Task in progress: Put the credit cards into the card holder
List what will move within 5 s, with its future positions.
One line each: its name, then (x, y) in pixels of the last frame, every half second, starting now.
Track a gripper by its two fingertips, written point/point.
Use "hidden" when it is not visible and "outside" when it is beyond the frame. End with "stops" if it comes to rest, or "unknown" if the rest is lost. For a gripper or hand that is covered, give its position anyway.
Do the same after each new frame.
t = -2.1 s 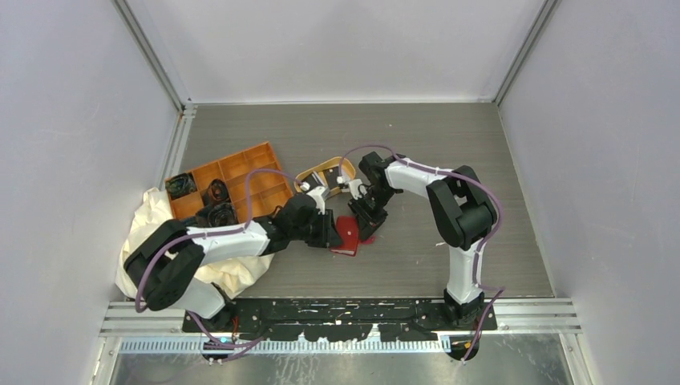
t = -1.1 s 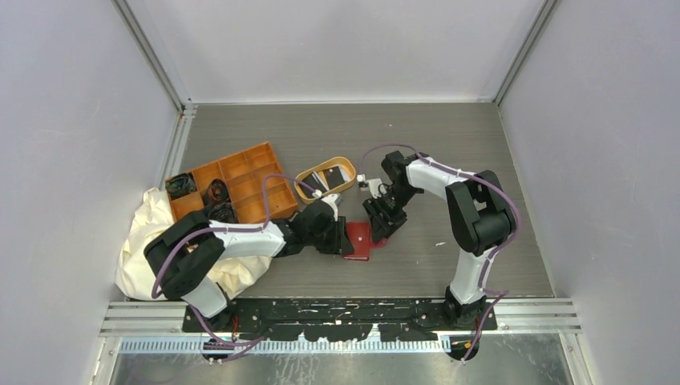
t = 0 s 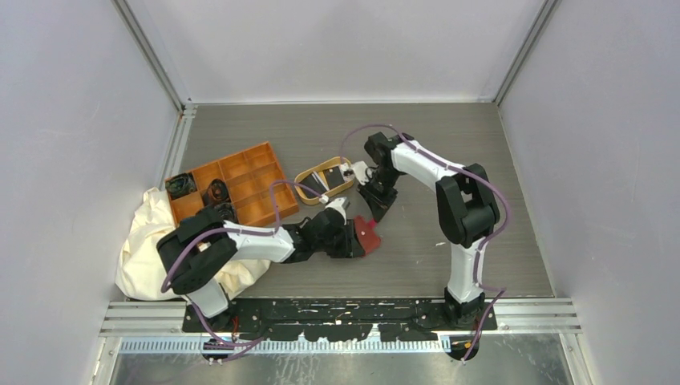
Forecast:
robot's left gripper: (355, 252)/(364, 252) (354, 248)/(363, 251) (341, 228)/(345, 230) (347, 229)/(349, 229) stops
robot's right gripper: (377, 221)/(377, 220) (359, 213)/(365, 203) (361, 211)/(365, 198) (362, 207)/(367, 201) (361, 207)/(365, 203) (361, 206)/(362, 205) (361, 208)/(362, 207) (361, 208)/(362, 206) (361, 206)/(361, 206) (361, 216)/(361, 216) (362, 222)/(362, 222)

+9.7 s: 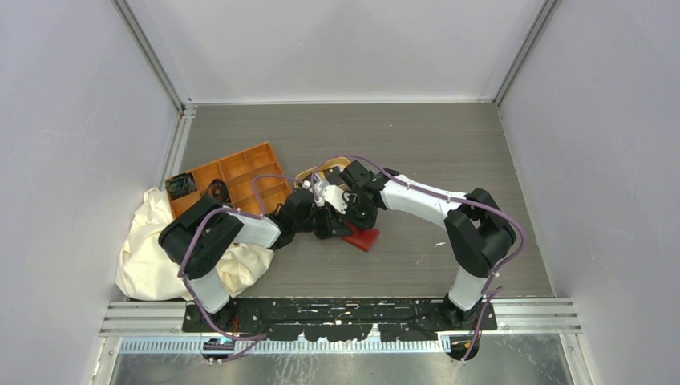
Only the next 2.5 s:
robot's left gripper: (351, 233)/(352, 233) (351, 233)/(351, 233) (350, 234)/(350, 234) (350, 234)/(350, 234) (351, 233)/(352, 232) (337, 210)/(350, 213)
robot's right gripper: (360, 231)/(360, 231) (360, 232)/(360, 232) (359, 234)/(359, 234) (353, 242)/(357, 231) (357, 228)/(363, 216) (384, 198)/(401, 178)

